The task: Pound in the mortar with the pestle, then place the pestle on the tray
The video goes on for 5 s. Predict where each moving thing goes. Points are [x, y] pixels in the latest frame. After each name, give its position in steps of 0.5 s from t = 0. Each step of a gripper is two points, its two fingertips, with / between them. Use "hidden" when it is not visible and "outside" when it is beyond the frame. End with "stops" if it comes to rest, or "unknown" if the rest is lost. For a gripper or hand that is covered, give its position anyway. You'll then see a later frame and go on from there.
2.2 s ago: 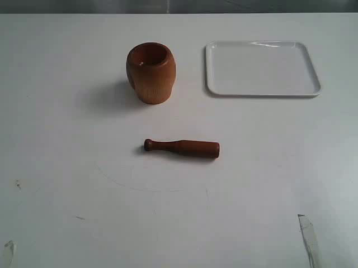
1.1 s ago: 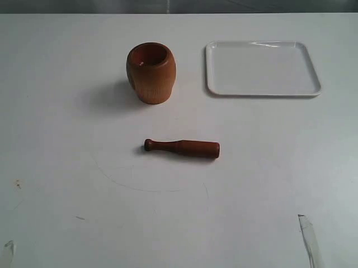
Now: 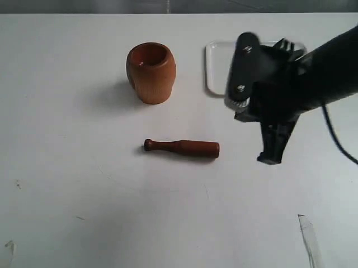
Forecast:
brown wooden pestle: [182, 148] [182, 148] [182, 148] [181, 144] [138, 77] [128, 12] [143, 19] [144, 14] [142, 1] [143, 44] [143, 14]
robot's right gripper: [245, 111]/[245, 111] [155, 149]/[156, 125] [158, 153]/[159, 137] [164, 152]/[164, 141] [119, 96]/[121, 85] outside outside [138, 26]/[149, 22] outside [133, 27]/[143, 22] outside

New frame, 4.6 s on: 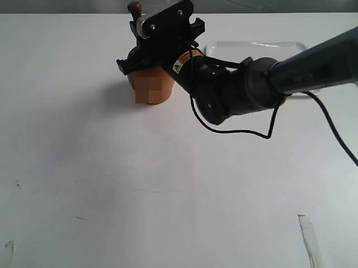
brown wooden pestle: [143, 42] [143, 7] hidden hidden [147, 27] [221, 18] [295, 53] [282, 73] [275, 79] [275, 84] [275, 85]
robot's right gripper: [132, 21]/[143, 16] outside [131, 11]/[142, 6] outside [131, 23]/[142, 18] outside [271, 63]/[274, 52] [259, 66]/[263, 58] [278, 40]/[300, 20] outside outside

